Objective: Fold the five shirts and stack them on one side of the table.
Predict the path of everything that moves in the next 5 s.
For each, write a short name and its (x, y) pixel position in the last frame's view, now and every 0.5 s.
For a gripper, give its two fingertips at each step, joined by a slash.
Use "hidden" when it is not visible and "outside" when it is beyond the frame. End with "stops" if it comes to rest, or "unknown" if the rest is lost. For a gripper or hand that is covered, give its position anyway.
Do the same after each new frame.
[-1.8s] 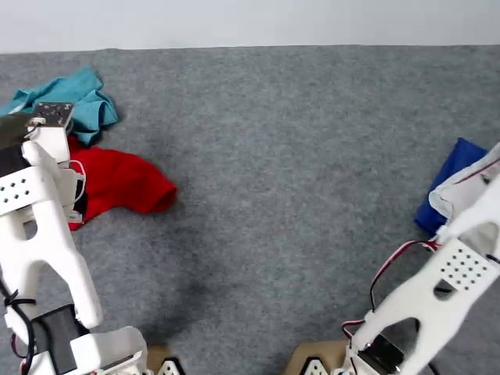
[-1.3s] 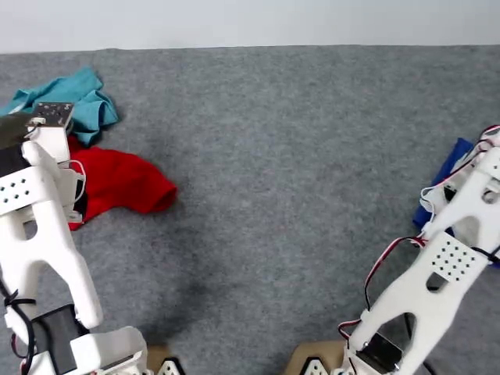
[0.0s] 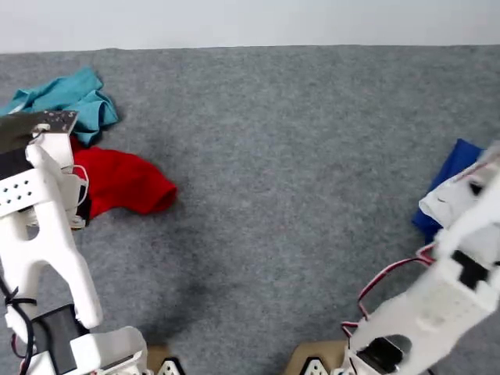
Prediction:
red shirt: (95, 181) (95, 181) (95, 181) (95, 181) (95, 181) (95, 181) (94, 180) (90, 177) (138, 170) (189, 165) (254, 171)
dark olive printed shirt: (23, 168) (23, 168) (23, 168) (23, 168) (23, 168) (23, 168) (23, 168) (23, 168) (31, 175) (39, 182) (44, 184)
left gripper: (66, 205)/(78, 206) (62, 197)/(74, 198) (62, 205)/(74, 207) (62, 212)/(74, 213) (70, 205)/(91, 212) (102, 190)/(135, 208) (132, 176)/(158, 193) (141, 162)/(150, 167) (209, 126)/(219, 132) (256, 97)/(266, 102) (217, 91)/(227, 96)
right gripper: (461, 215)/(470, 227) (362, 244)/(375, 232) (343, 280)/(358, 263) (353, 277)/(372, 265) (387, 244)/(411, 243) (417, 257)/(440, 262) (416, 264)/(439, 270) stops

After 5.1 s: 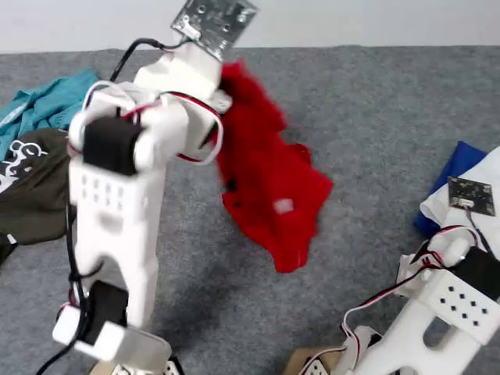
red shirt: (267, 172) (233, 194) (219, 195) (214, 197) (209, 201) (209, 200) (207, 193) (219, 178) (234, 160) (259, 190) (262, 197)
left gripper: (209, 90)/(219, 95) (129, 162)/(138, 165) (101, 176)/(110, 178) (95, 183)/(105, 185) (86, 194)/(95, 195) (86, 194)/(95, 195) (88, 178)/(98, 180) (95, 134)/(104, 137) (102, 84)/(112, 87) (90, 132)/(119, 145) (145, 199)/(172, 219)
right gripper: (416, 264)/(439, 270) (339, 257)/(362, 251) (272, 256)/(291, 244) (231, 266)/(248, 249) (217, 277)/(232, 260) (218, 259)/(227, 251) (224, 237)/(232, 231) (274, 192)/(282, 186) (334, 141)/(344, 135) (352, 149)/(361, 144) (359, 155)/(369, 149)

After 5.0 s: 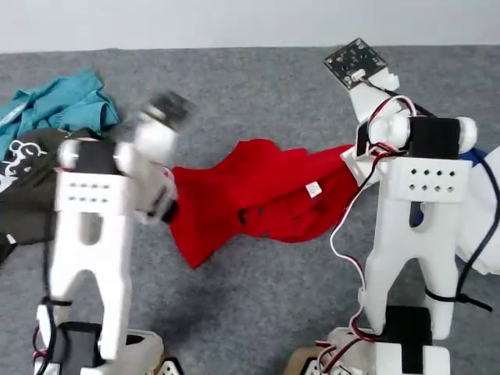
red shirt: (262, 197) (263, 197) (264, 197) (264, 197) (263, 191) (257, 179) (230, 167) (210, 188) (225, 222) (237, 221) (248, 214)
left gripper: (145, 199)/(172, 219) (170, 234)/(191, 254) (184, 251)/(204, 271) (197, 255)/(209, 265) (178, 196)/(187, 204) (135, 116)/(145, 121) (48, 63)/(58, 66) (0, 82)/(8, 86) outside (147, 98)/(156, 103) (153, 96)/(162, 102)
right gripper: (359, 155)/(369, 149) (372, 155)/(381, 149) (376, 156)/(385, 151) (376, 157)/(385, 152) (378, 157)/(387, 151) (383, 153)/(392, 148) (406, 142)/(417, 137) (437, 145)/(451, 142) (439, 183)/(456, 179) (388, 198)/(399, 194) (367, 176)/(376, 171)

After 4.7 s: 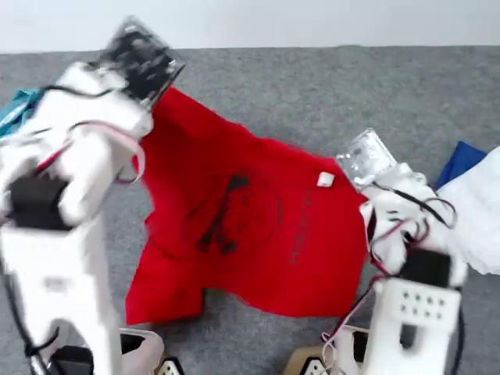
red shirt: (242, 220) (252, 210) (258, 186) (246, 166) (250, 194) (250, 207) (249, 216) (247, 220) (246, 222) (247, 224) (250, 227)
left gripper: (147, 98)/(156, 103) (157, 95)/(166, 101) (166, 74)/(175, 80) (162, 35)/(172, 41) (159, 105)/(167, 112) (165, 152)/(174, 158) (163, 204)/(171, 211) (150, 252)/(158, 259) (145, 273)/(153, 280) (138, 267)/(148, 276) (125, 238)/(137, 252)
right gripper: (367, 205)/(377, 200) (366, 157)/(376, 152) (366, 112)/(376, 107) (364, 105)/(373, 99) (362, 141)/(372, 135) (367, 179)/(376, 173) (375, 209)/(382, 203) (385, 223)/(392, 217) (388, 228)/(395, 222) (385, 227)/(396, 219) (387, 219)/(405, 206)

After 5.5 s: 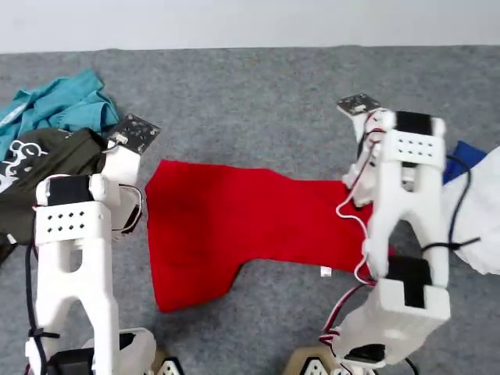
left gripper: (109, 215)/(128, 228) (90, 217)/(111, 227) (91, 219)/(112, 229) (92, 221)/(113, 231) (92, 222)/(114, 233) (92, 221)/(114, 231) (94, 225)/(116, 235) (94, 225)/(116, 235) (141, 198)/(164, 210) (159, 189)/(179, 200) (157, 190)/(173, 199)
right gripper: (358, 205)/(378, 195) (348, 192)/(370, 187) (355, 191)/(372, 187) (361, 190)/(374, 187) (366, 186)/(376, 184) (370, 170)/(380, 169) (372, 160)/(383, 159) (367, 167)/(386, 166) (364, 165)/(384, 164) (361, 166)/(379, 164) (359, 170)/(374, 168)

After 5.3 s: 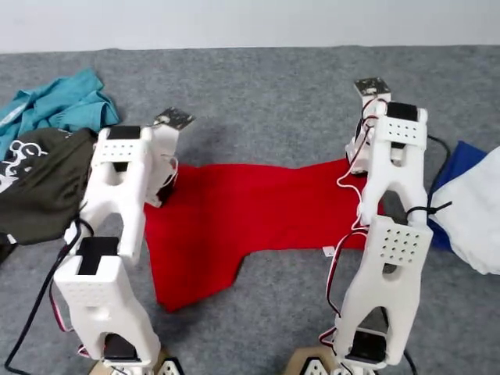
left gripper: (156, 191)/(169, 198) (157, 170)/(174, 180) (155, 178)/(167, 186) (152, 167)/(165, 175) (144, 168)/(160, 176) (104, 188)/(120, 196) (0, 230)/(6, 238) outside outside outside outside
right gripper: (358, 172)/(370, 170) (354, 158)/(371, 156) (358, 160)/(371, 158) (357, 152)/(372, 150) (339, 162)/(357, 158) (309, 199)/(327, 191) (222, 248)/(236, 233) (181, 298)/(190, 280) (187, 300)/(194, 284) (192, 298)/(197, 287) (192, 289)/(196, 281)

